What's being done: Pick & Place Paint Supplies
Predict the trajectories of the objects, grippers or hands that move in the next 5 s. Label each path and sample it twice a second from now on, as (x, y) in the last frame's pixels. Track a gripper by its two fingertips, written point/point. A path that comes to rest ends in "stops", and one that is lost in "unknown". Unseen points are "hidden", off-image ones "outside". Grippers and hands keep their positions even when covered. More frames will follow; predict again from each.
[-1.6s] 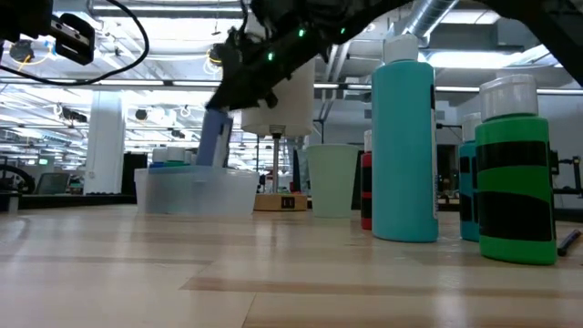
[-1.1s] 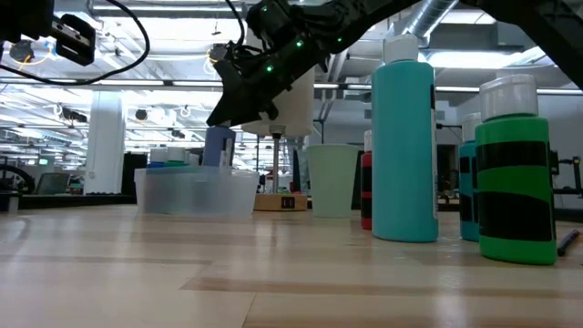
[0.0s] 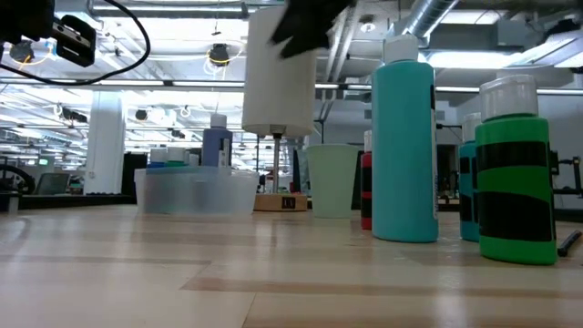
right gripper: (271, 43)/(281, 57) (320, 39)/(322, 53) (369, 36)/(363, 48) (383, 37)/(381, 43) (373, 42)/(382, 38) (408, 63)/(381, 77) (407, 74)/(381, 83) (406, 70)/(379, 80) (408, 68)/(379, 78) (402, 45)/(376, 74) (404, 45)/(378, 75)

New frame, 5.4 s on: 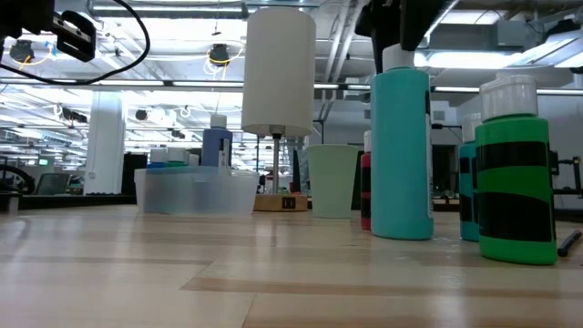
large turquoise paint bottle: (401, 145) (399, 145) (398, 146) (390, 140) (336, 104) (246, 55) (248, 95) (251, 127) (250, 138) (248, 155) (238, 161)
right gripper: (408, 51)/(381, 77) (400, 63)/(378, 77) (397, 69)/(378, 78) (392, 64)/(372, 69) (351, 39)/(335, 40) (279, 11)/(272, 9) (269, 54)/(274, 52) (261, 88)/(275, 86) (259, 100)/(274, 97) (257, 115)/(272, 113) (257, 118)/(269, 120)

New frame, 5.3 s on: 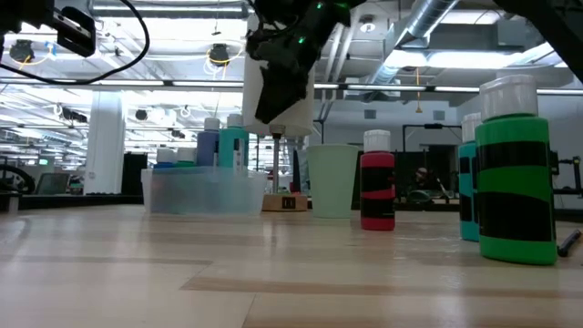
red paint bottle with black tape: (377, 181) (377, 181) (377, 181) (377, 181) (377, 181) (333, 149) (308, 151) (282, 153) (256, 155) (252, 170) (249, 181)
right gripper: (258, 119)/(267, 124) (339, 86)/(344, 82) (382, 113)/(379, 108) (381, 130)/(374, 127) (380, 148)/(369, 146) (339, 117)/(335, 112) (312, 122)/(313, 118) (284, 128)/(290, 125) (257, 133)/(268, 131) (257, 139)/(267, 139) (271, 129)/(279, 131)

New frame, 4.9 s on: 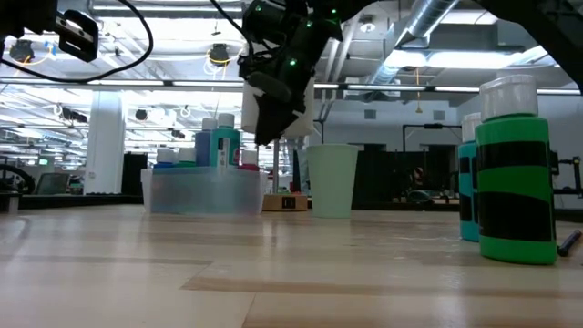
small teal paint bottle with black tape: (482, 179) (482, 179) (482, 179) (482, 179) (482, 179) (481, 179) (462, 170) (372, 127) (292, 98) (249, 125) (234, 153)
right gripper: (257, 144)/(266, 146) (331, 82)/(335, 83) (408, 69)/(406, 65) (451, 86)/(443, 85) (481, 117)/(453, 117) (487, 128)/(459, 128) (469, 126)/(450, 126) (380, 93)/(379, 93) (300, 71)/(314, 71) (255, 97)/(269, 96) (238, 128)/(252, 124)

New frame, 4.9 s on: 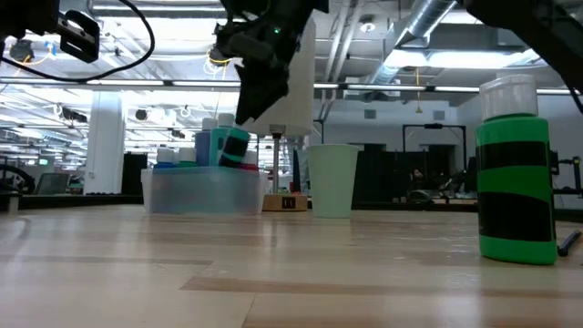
small teal paint bottle with black tape: (233, 150) (235, 163) (234, 181) stops
green paint bottle with black tape: (514, 172) (514, 172) (514, 172) (514, 172) (514, 172) (514, 172) (514, 172) (512, 172) (504, 172) (497, 172) (449, 158)
right gripper: (238, 125)/(252, 121) (237, 139)/(251, 137) (236, 139)/(247, 141) (336, 77)/(332, 70) outside outside outside (482, 28)/(469, 36) (489, 56)/(467, 65) (497, 85)/(464, 94) (459, 94)/(427, 100)

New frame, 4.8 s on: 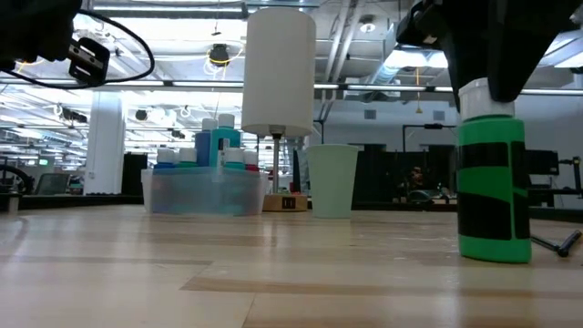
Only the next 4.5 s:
green paint bottle with black tape: (492, 172) (384, 136) (286, 102) (237, 95) (234, 139) (232, 142) (220, 164) (209, 181) stops
right gripper: (502, 102)/(462, 111) (395, 82)/(376, 83) (297, 65)/(298, 60) (248, 69)/(262, 70) (243, 116)/(257, 113) (240, 119)/(255, 116) (239, 117)/(251, 120) (288, 88)/(296, 87) (400, 103)/(413, 96) (532, 157)/(556, 150)

